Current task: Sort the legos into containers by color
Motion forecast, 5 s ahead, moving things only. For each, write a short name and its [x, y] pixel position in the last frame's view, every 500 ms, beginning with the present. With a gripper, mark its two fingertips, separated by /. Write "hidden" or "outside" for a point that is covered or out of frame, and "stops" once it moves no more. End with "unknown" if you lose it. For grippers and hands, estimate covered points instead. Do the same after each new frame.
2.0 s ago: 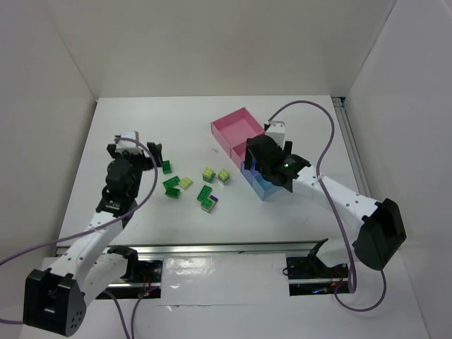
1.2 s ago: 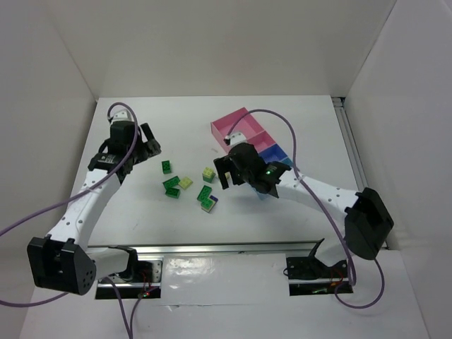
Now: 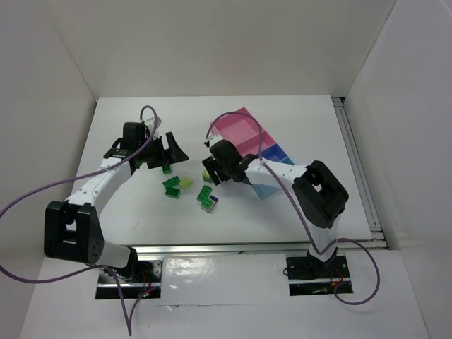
small lime brick: hidden hidden hidden hidden hidden hidden hidden [240, 150] hidden hidden [237, 138]
small green brick: hidden hidden hidden [233, 151] [227, 165] [225, 165] [221, 161] [209, 151] [204, 155] stops
small white brick: hidden hidden hidden [229, 153] [223, 167] hidden hidden hidden hidden hidden hidden
robot's left gripper: [168, 162]/[185, 158] [169, 163]/[186, 159] [171, 164]/[188, 159] [194, 159]/[202, 162] [216, 167]/[218, 169] [225, 167]/[226, 169] [222, 167]/[223, 168] [207, 157]/[209, 157] [203, 161]/[205, 161] stops
robot's right gripper: [215, 176]/[230, 167] [216, 174]/[226, 167] [219, 172]/[226, 168] [231, 149]/[237, 146] [225, 159]/[229, 157] [222, 158]/[225, 156] [228, 159]/[232, 157] [238, 140]/[245, 139] [237, 131]/[244, 131] [235, 130]/[245, 131] [234, 135]/[250, 135]

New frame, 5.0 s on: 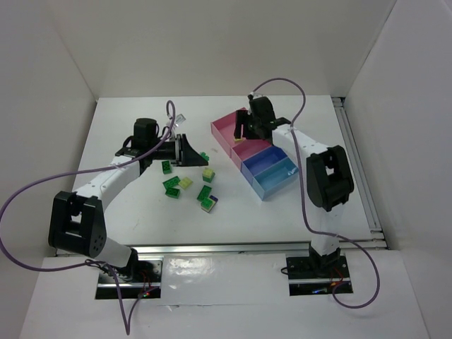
small green brick: [204, 157] [206, 160] [208, 164] [208, 165] [211, 163] [222, 157] [239, 147] hidden [247, 151] [246, 151] hidden
robot's left gripper: [203, 163]/[205, 163] [206, 166]/[208, 166] [208, 169]/[209, 170] [209, 170]/[209, 172] [209, 171]/[209, 172] [209, 170]/[210, 172] [210, 167]/[211, 168] [214, 159]/[218, 159] [223, 159]/[227, 160] [255, 163]/[260, 164] [253, 160]/[269, 163]
robot's right gripper: [234, 135]/[250, 135] [222, 146]/[235, 144] [210, 159]/[215, 155] [205, 170]/[206, 166] [207, 169]/[208, 166] [226, 151]/[228, 150] [236, 147]/[241, 147] [246, 151]/[253, 151] [248, 142]/[262, 142] [294, 140]/[316, 152] [306, 143]/[328, 157]

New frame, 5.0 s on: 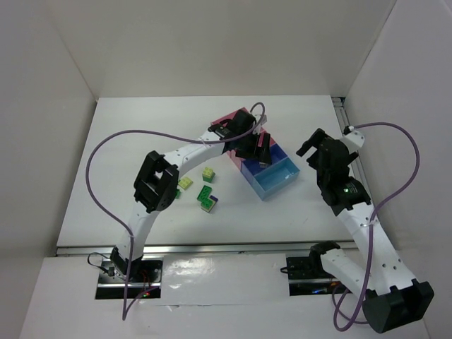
small green brick: [207, 204] [207, 204] [207, 204] [207, 204] hidden [229, 163] [232, 170] hidden hidden [242, 166] [246, 153]
wide lime brick: [208, 206] [208, 206] [208, 206] [208, 206] hidden [228, 166] [232, 175] [232, 177] [230, 176] [222, 174] [218, 171]
flat dark blue brick: [210, 204] [210, 204] [210, 204] hidden hidden [228, 167] [232, 177] hidden hidden [218, 177] [217, 176]
robot's left gripper: [253, 159]/[269, 163] [202, 139]/[218, 139] [160, 160]/[177, 155] [164, 161]/[180, 156] [171, 162]/[186, 158] [195, 169]/[208, 174] [214, 175]/[229, 188] [214, 172]/[227, 182] [223, 175]/[228, 180] [219, 177]/[219, 177] [212, 173]/[213, 173]
robot's right gripper: [306, 143]/[328, 157] [258, 155]/[280, 159] [199, 199]/[219, 188] [202, 206]/[213, 197] [205, 203]/[212, 198] [227, 163]/[233, 161] [230, 169]/[234, 169] [229, 173]/[233, 173] [228, 172]/[232, 172] [232, 169]/[236, 169] [245, 149]/[253, 150]

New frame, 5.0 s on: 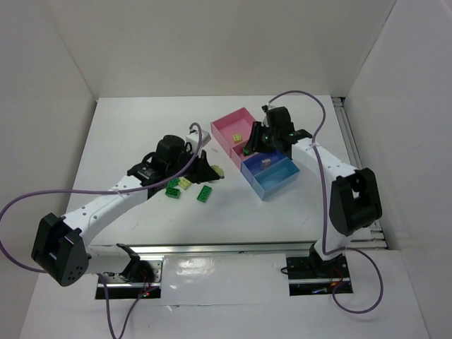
wide lime brick: [218, 171] [221, 173] [227, 170] [226, 173] [224, 176] [224, 175] [224, 168] [223, 163] [227, 155] [238, 140] [236, 131]
flat dark blue brick: [217, 176] [221, 179] [228, 177] [227, 181] [225, 184] [225, 182] [224, 175] [223, 171] [221, 171] [218, 172] [212, 163]
robot's left gripper: [212, 172]/[212, 173] [215, 175]/[215, 175] [222, 171]/[222, 171] [221, 176]/[221, 176] [221, 177]/[221, 177] [220, 176]/[220, 176] [218, 166]/[218, 167] [217, 165]/[217, 165] [215, 167]/[215, 167] [212, 168]/[212, 168] [203, 157]/[203, 157]
robot's right gripper: [246, 149]/[253, 149] [242, 145]/[254, 146] [239, 162]/[250, 155] [233, 177]/[238, 166] [222, 179]/[224, 171] [221, 173]/[223, 169] [222, 163]/[225, 160] [221, 160]/[225, 158] [231, 145]/[234, 144] [239, 132]/[243, 132] [233, 125]/[239, 126]

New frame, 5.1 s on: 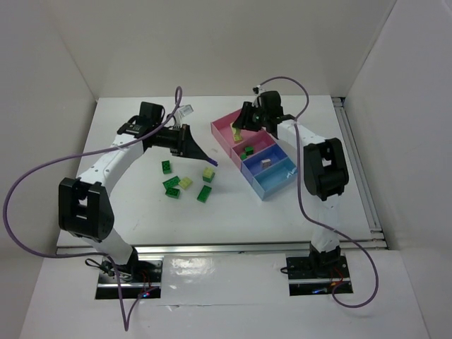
wide lime brick: [235, 129] [232, 131] [228, 131] [225, 131] hidden hidden [225, 131] stops
flat dark blue brick: [210, 161] [228, 168] [249, 176] [267, 183] [266, 186] [266, 186] hidden hidden [266, 186] stops
long green brick: [204, 194] [204, 194] [204, 194] [204, 194] [204, 194] [204, 194] [204, 194] hidden hidden hidden [246, 153]
robot's left gripper: [203, 157]/[204, 157] [221, 161]/[221, 161] [268, 166]/[269, 166] [261, 168]/[274, 172] [203, 157]/[221, 160] [145, 177]/[164, 171] [139, 173]/[157, 165] [141, 173]/[158, 165] [143, 175]/[161, 167] [144, 175]/[161, 167] [150, 179]/[168, 172]
robot's right gripper: [232, 126]/[239, 127] [248, 127]/[264, 129] [299, 135]/[318, 149] [310, 131]/[329, 147] [271, 137]/[292, 145] [200, 179]/[219, 171] [191, 195]/[210, 193] [200, 191]/[207, 191] [233, 154]/[242, 155] [248, 144]/[258, 146] [231, 149]/[247, 150]

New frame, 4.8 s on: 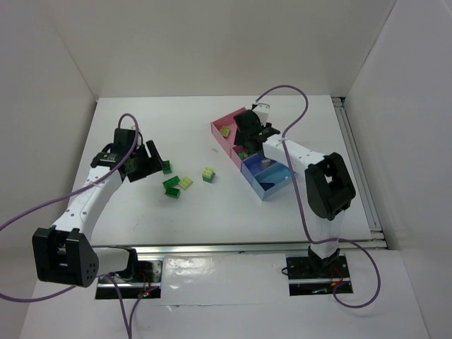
dark green brick: [167, 167] [167, 167] [171, 165] [198, 158] [248, 150] [245, 154] stops
dark green brick: [172, 193] [172, 193] [172, 193] [172, 193] [172, 193] [172, 193] [172, 193] [172, 193] [171, 196] [180, 183] [228, 151]
robot's left gripper: [146, 175]/[163, 168] [152, 180]/[170, 173] [161, 172]/[167, 170] [198, 146]/[203, 146] [240, 147]/[250, 146] [219, 157]/[232, 158] [159, 190]/[178, 183] [162, 192]/[175, 183] [163, 197]/[172, 192] [174, 183]/[178, 181] [225, 149]/[229, 148]
robot's right gripper: [242, 140]/[258, 143] [214, 161]/[231, 159] [228, 147]/[247, 147] [261, 141]/[279, 145] [294, 139]/[314, 148] [292, 143]/[312, 151] [275, 149]/[296, 155] [271, 152]/[292, 157] [270, 153]/[290, 158] [269, 153]/[290, 159] [277, 148]/[298, 155]

